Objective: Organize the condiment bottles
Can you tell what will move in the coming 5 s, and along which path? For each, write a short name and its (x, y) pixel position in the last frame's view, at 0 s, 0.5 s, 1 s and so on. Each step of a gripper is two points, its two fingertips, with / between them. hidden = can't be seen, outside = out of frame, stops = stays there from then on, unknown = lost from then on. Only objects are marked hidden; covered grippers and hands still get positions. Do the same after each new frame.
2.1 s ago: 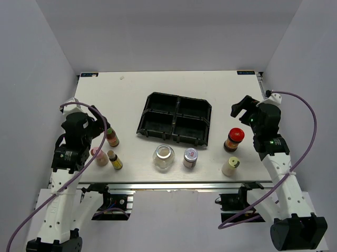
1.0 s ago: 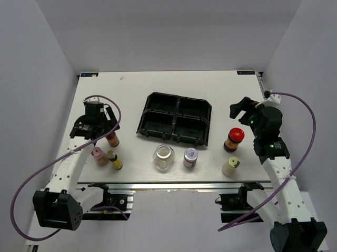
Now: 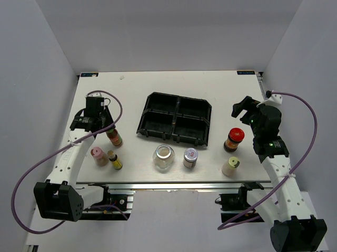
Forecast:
red sauce bottle with green label: (113, 136) (122, 104) (151, 88) (162, 93) (167, 97) stops
small yellow-label bottle: (115, 160) (115, 160) (115, 160) (115, 160) (115, 160) (115, 160) (115, 160) (115, 160) (115, 160) (116, 158) (120, 147)
robot's left gripper: (105, 127)/(112, 125) (112, 99)/(119, 95) (148, 76)/(155, 74) (155, 84)/(162, 83) (162, 93)/(169, 93) (163, 91)/(174, 92) (156, 89)/(173, 90) (113, 123)/(132, 117) (106, 154)/(122, 147) (109, 157)/(117, 153) (112, 149)/(118, 146)
robot's right gripper: (235, 104)/(251, 110) (236, 104)/(252, 111) (237, 104)/(253, 111) (237, 105)/(253, 111) (235, 107)/(251, 113) (235, 108)/(251, 114) (233, 109)/(250, 115) (228, 109)/(243, 113) stops

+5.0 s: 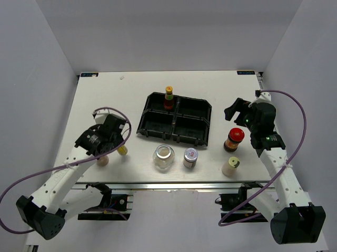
small yellow-label bottle: (120, 146) (141, 103) (155, 95) (158, 99) stops
robot's left gripper: (113, 142)/(120, 140) (134, 92)/(141, 91) (151, 87)/(158, 87) (154, 94)/(160, 94) (154, 95)/(163, 94) (140, 94)/(157, 93) (100, 132)/(118, 122) (91, 161)/(107, 148) (88, 159)/(102, 146) (92, 158)/(103, 148) (95, 156)/(103, 149)

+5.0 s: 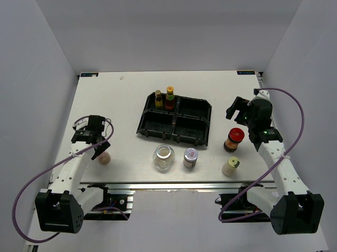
pink-capped spice shaker: (102, 155) (120, 119) (151, 113) (161, 121) stops
red-lidded sauce jar: (234, 140) (234, 140) (234, 140) (234, 140) (234, 140) (234, 140) (234, 140) (230, 131) (226, 119) (200, 100) (189, 101)
robot's left gripper: (96, 155)/(104, 149) (113, 121)/(121, 116) (145, 112)/(154, 110) (155, 118)/(165, 118) (158, 120)/(167, 120) (152, 117)/(169, 117) (122, 112)/(139, 106) (117, 117)/(133, 111) stops
robot's right gripper: (228, 110)/(244, 114) (229, 109)/(245, 113) (229, 109)/(245, 113) (229, 110)/(245, 114) (225, 115)/(241, 120) (229, 122)/(246, 127) (229, 130)/(246, 134) (230, 132)/(244, 136) (221, 111)/(236, 114) (193, 93)/(207, 92) (182, 97)/(194, 96)

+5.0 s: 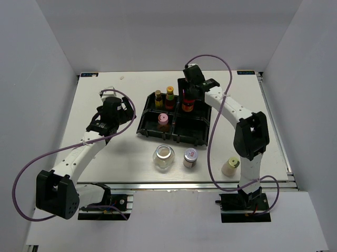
small white-lidded jar: (191, 157) (191, 157) (191, 157) (191, 157) (191, 157) (191, 157) (191, 151) (198, 128) (203, 108) (198, 108) (197, 109)
robot's right gripper: (182, 97)/(194, 96) (179, 100)/(192, 98) (185, 99)/(202, 96) (183, 146)/(199, 140) (184, 158)/(199, 152) (184, 162)/(200, 156) (186, 160)/(198, 155) (187, 126)/(200, 123) (198, 107)/(211, 105) (193, 110)/(205, 108) (191, 111)/(204, 109)

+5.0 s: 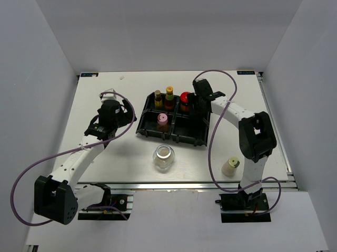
clear glass jar: (164, 157) (164, 157) (164, 157) (164, 157) (164, 157) (164, 157) (164, 157) (166, 156) (169, 154) (177, 151) (185, 138)
robot's left gripper: (117, 119)/(134, 113) (121, 119)/(137, 114) (139, 131)/(155, 129) (153, 143)/(168, 146) (154, 149)/(170, 155) (156, 151)/(170, 158) (158, 148)/(173, 156) (161, 146)/(175, 154) (162, 146)/(174, 153) (171, 141)/(181, 152) (182, 123)/(192, 135)
robot's right gripper: (192, 112)/(204, 109) (194, 103)/(210, 100) (202, 120)/(218, 118) (205, 122)/(222, 120) (208, 125)/(225, 124) (209, 126)/(226, 124) (209, 126)/(226, 125) (209, 126)/(226, 125) (209, 126)/(226, 125) (210, 126)/(227, 125) (214, 123)/(232, 123)

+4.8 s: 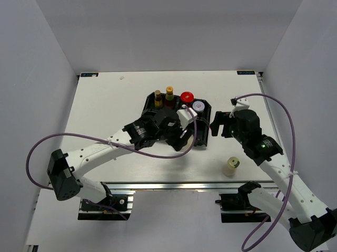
clear glass jar: (184, 142) (187, 133) (192, 130) (189, 127) stops
white shaker with pale yellow cap: (231, 166) (231, 166) (231, 166) (231, 166) (231, 166) (231, 166) (231, 166) (230, 166) (229, 166) (225, 164) (194, 142)
robot's left gripper: (177, 131)/(187, 143) (187, 121)/(194, 135) (191, 117)/(192, 132) (189, 115)/(190, 129) (189, 117)/(191, 130) (189, 119)/(191, 132) (188, 119)/(190, 135) (191, 111)/(193, 128) (173, 97)/(187, 109) (149, 105)/(167, 109) (128, 105)/(146, 104)
robot's right gripper: (211, 125)/(228, 124) (217, 122)/(235, 122) (216, 122)/(234, 122) (217, 121)/(235, 122) (218, 121)/(236, 121) (219, 126)/(237, 128) (224, 138)/(242, 142) (223, 153)/(242, 156) (222, 161)/(240, 164) (225, 160)/(236, 162) (196, 146)/(206, 143)

